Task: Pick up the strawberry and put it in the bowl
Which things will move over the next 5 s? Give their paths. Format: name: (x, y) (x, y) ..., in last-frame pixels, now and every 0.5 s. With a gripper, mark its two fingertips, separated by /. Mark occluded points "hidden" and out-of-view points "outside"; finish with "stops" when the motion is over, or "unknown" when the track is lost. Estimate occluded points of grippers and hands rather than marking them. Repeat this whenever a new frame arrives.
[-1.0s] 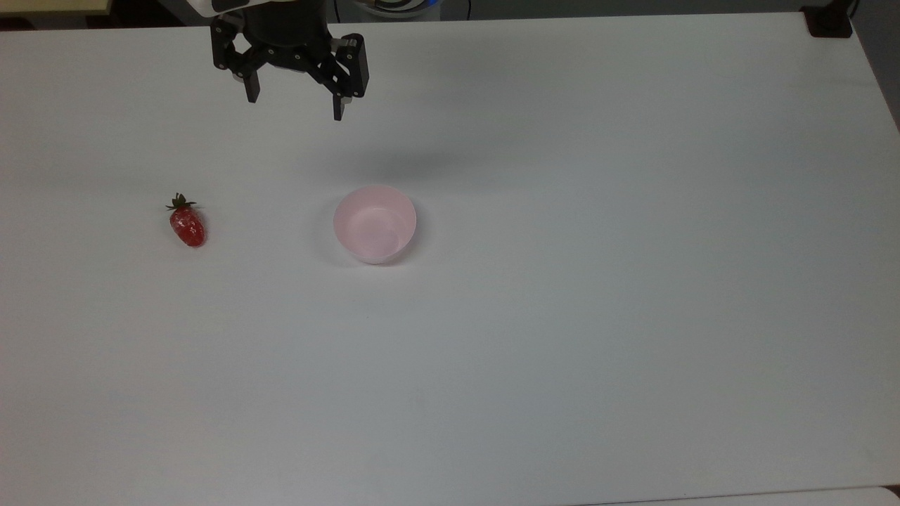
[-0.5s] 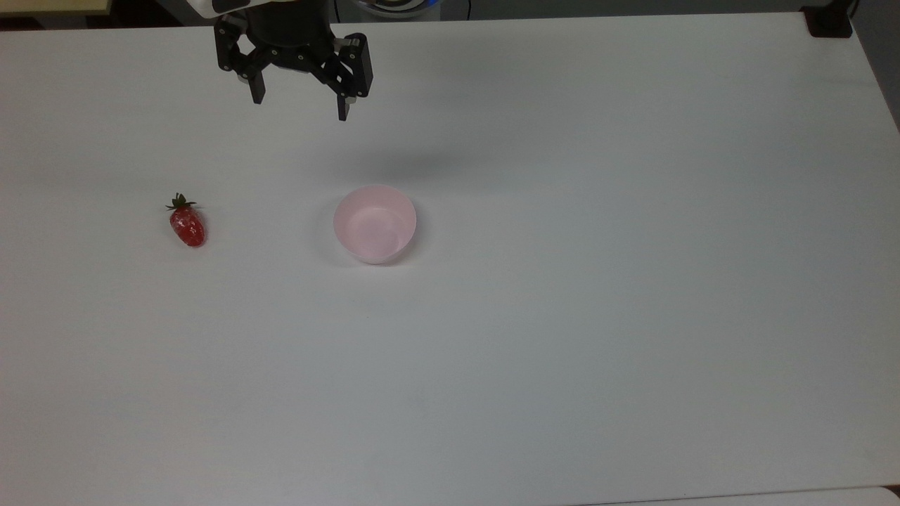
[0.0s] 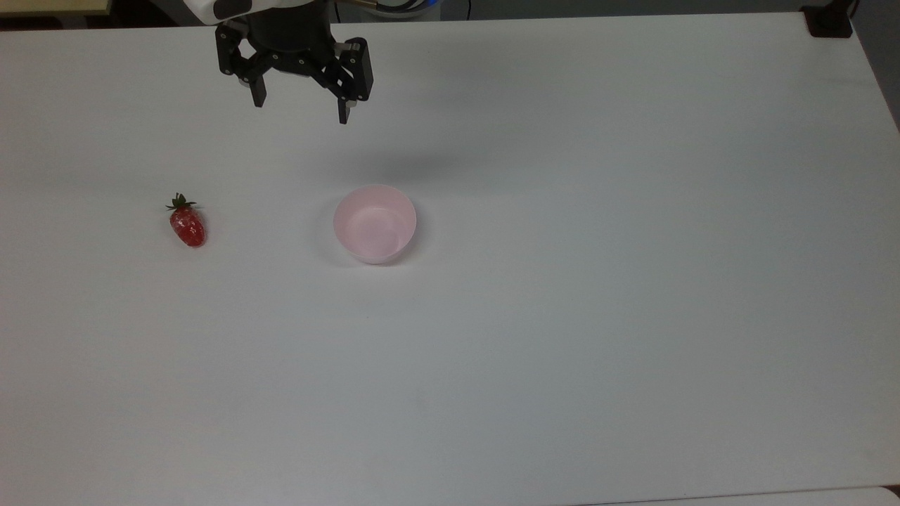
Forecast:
red strawberry: (187, 224) (187, 224) (187, 224) (187, 224) (187, 224) (187, 224) (187, 224) (185, 227) (234, 209) (338, 195) (381, 220)
gripper: (264, 101)/(340, 116) (281, 114)/(358, 122) (330, 182)/(395, 179) (324, 190)/(390, 187) (196, 195)/(266, 199) (139, 234)/(205, 231) (151, 232)/(206, 225) (170, 232)/(198, 227) (207, 228)/(237, 222) (345, 200)/(374, 190) (365, 226)/(407, 215)

